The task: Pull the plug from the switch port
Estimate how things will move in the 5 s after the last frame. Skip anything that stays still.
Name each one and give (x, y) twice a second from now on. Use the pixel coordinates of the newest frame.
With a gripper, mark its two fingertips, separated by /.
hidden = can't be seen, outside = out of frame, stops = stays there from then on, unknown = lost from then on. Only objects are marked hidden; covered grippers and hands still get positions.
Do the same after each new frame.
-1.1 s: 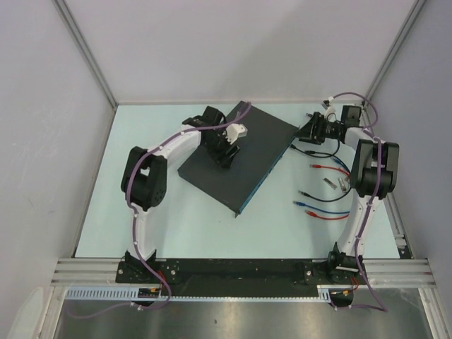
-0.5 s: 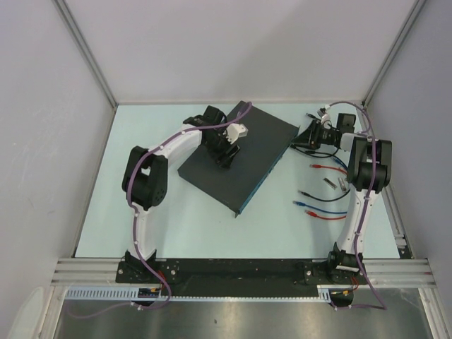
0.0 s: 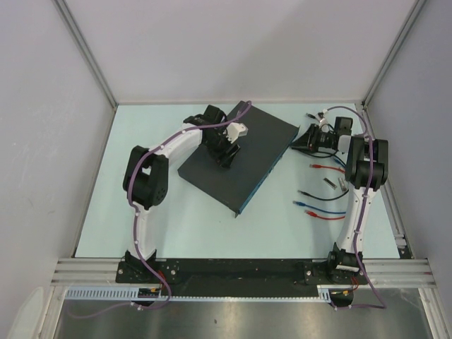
black network cable with plug: (320, 139) (320, 139) (320, 139) (320, 139) (320, 139) (320, 139) (321, 140) (326, 146) (333, 172) (334, 186) (334, 185)
robot's left gripper: (221, 157)/(229, 167) (221, 157)/(229, 167) (222, 157)/(230, 168) (222, 157)/(230, 168) (222, 157)/(230, 168) (222, 157)/(230, 168) (222, 157)/(230, 168) (223, 157)/(231, 167) (221, 165)/(229, 176) (212, 164)/(220, 177) (193, 160)/(207, 176)
robot's right gripper: (291, 145)/(292, 147) (290, 143)/(292, 146) (289, 143)/(291, 145) (291, 143)/(292, 145) (290, 144)/(290, 146) (290, 146)/(291, 147) (292, 146)/(292, 147) (295, 152)/(295, 152) (303, 182)/(304, 182) (305, 186)/(316, 183) (308, 155)/(329, 147)

